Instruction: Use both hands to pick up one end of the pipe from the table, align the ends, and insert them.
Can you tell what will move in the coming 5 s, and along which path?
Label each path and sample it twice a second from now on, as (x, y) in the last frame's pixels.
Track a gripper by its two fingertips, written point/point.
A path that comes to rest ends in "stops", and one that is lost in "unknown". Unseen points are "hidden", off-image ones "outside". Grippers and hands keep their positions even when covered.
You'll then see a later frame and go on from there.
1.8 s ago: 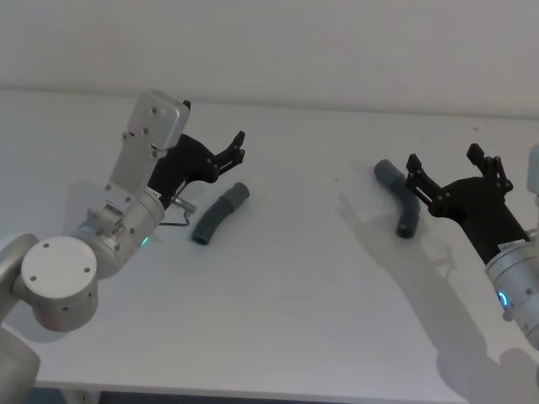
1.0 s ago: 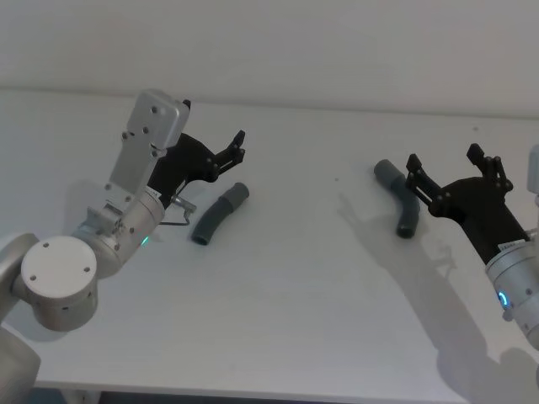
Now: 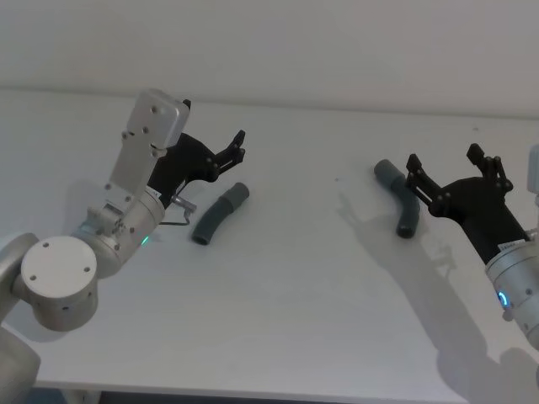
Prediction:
robot's left gripper: (190, 104)/(242, 135) (189, 105)/(240, 137) (175, 132)/(225, 165) (175, 150)/(220, 188) (186, 165)/(227, 204) (193, 174)/(233, 210) (196, 176)/(237, 208) (194, 181)/(235, 209) (198, 182)/(240, 208) (203, 186)/(244, 212) (212, 190)/(245, 211)

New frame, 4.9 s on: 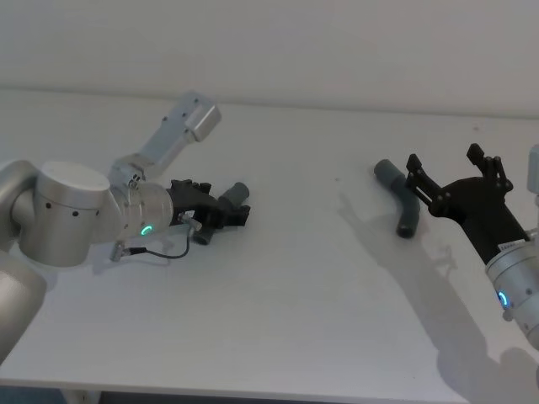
gray hose with white connector: (222, 210) (221, 208) (221, 207) (221, 207) (221, 207) (221, 207) (221, 207) (221, 207) (221, 207) (222, 203) (223, 197)
gray corrugated hose: (401, 196) (401, 196) (401, 196) (401, 196) (401, 196) (401, 196) (401, 196) (401, 196) (396, 196) (391, 193) (388, 190)
robot's left gripper: (208, 188)/(246, 212) (219, 194)/(239, 207) (222, 196)/(236, 205) (222, 196)/(236, 205) (222, 196)/(236, 205) (222, 196)/(236, 205) (222, 196)/(236, 205) (222, 196)/(236, 205) (222, 196)/(236, 205) (222, 196)/(236, 205) (224, 188)/(238, 198)
robot's right gripper: (412, 157)/(471, 145) (412, 157)/(471, 145) (410, 156)/(469, 144) (398, 159)/(454, 147) (388, 174)/(440, 165) (377, 183)/(426, 174) (374, 187)/(421, 178) (369, 193)/(415, 184) (375, 192)/(403, 186) (385, 191)/(394, 189) (383, 188)/(393, 186)

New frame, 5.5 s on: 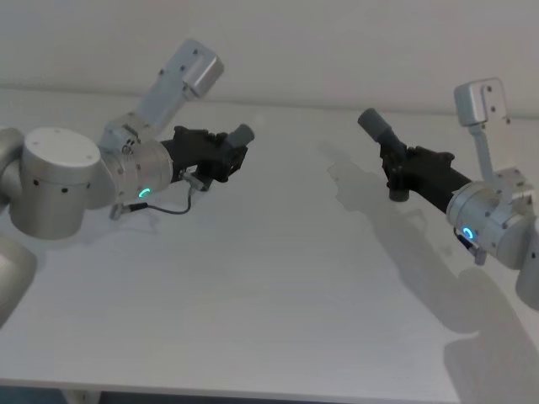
gray hose with white connector: (227, 152) (237, 129) (250, 128) (249, 140) (249, 152) (254, 169) (252, 178) (249, 186) (249, 190) (251, 190) (255, 190)
gray corrugated hose: (389, 151) (386, 131) (382, 139) (382, 163) (382, 183) (377, 189) (376, 193) (374, 197) (373, 198) stops
robot's left gripper: (227, 140)/(242, 151) (242, 116)/(255, 129) (257, 116)/(267, 132) (252, 129)/(259, 148) (256, 143)/(260, 162) (262, 162)/(264, 181) (256, 176)/(256, 197) (254, 180)/(254, 200) (257, 182)/(257, 202) (257, 182)/(257, 202) (261, 182)/(261, 202)
robot's right gripper: (384, 146)/(393, 144) (379, 127)/(388, 122) (374, 136)/(381, 130) (375, 160)/(379, 151) (378, 188)/(381, 177) (372, 193)/(374, 182) (370, 201)/(372, 190) (369, 205)/(371, 193) (367, 201)/(370, 189) (367, 205)/(368, 194) (367, 207)/(369, 195)

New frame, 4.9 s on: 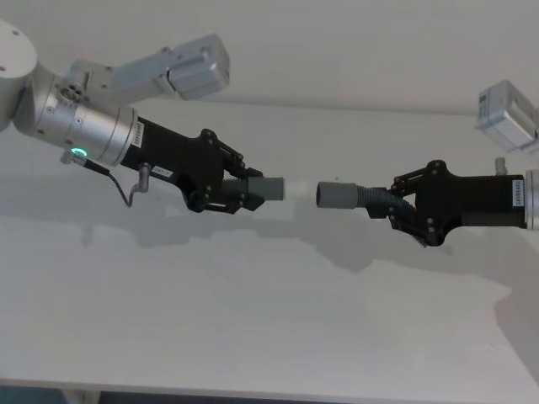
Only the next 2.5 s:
gray hose with white connector: (253, 189) (260, 193) (264, 190) (272, 178) (277, 168) (279, 167)
robot's left gripper: (260, 182)/(260, 202) (267, 186)/(267, 206) (270, 183)/(270, 203) (278, 171)/(278, 192) (284, 161)/(283, 181) (285, 160)/(285, 181)

